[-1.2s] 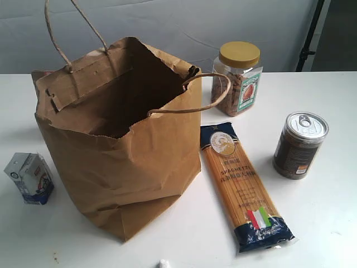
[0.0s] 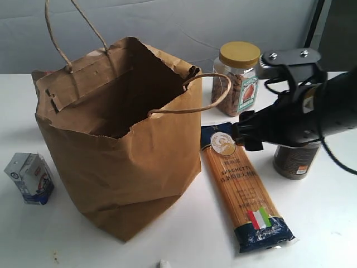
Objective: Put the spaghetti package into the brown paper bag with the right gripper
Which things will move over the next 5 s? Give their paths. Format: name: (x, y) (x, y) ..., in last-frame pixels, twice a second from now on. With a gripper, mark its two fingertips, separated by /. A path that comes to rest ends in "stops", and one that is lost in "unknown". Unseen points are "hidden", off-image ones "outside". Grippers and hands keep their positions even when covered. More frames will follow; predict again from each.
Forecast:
spaghetti package: (243, 185) (243, 185) (242, 184) (251, 187) (290, 136) (253, 51) hidden hidden hidden hidden hidden
brown paper bag: (122, 137) (122, 137) (122, 137) (122, 137) (122, 137) (122, 137) (126, 141) (133, 147) (141, 154) stops
robot's right gripper: (236, 142)/(277, 136) (217, 182)/(258, 172) (219, 192)/(253, 181) (234, 194)/(256, 191) (262, 143)/(285, 143) outside outside (128, 63)/(149, 55) (122, 80)/(154, 67) (170, 13)/(171, 12) outside

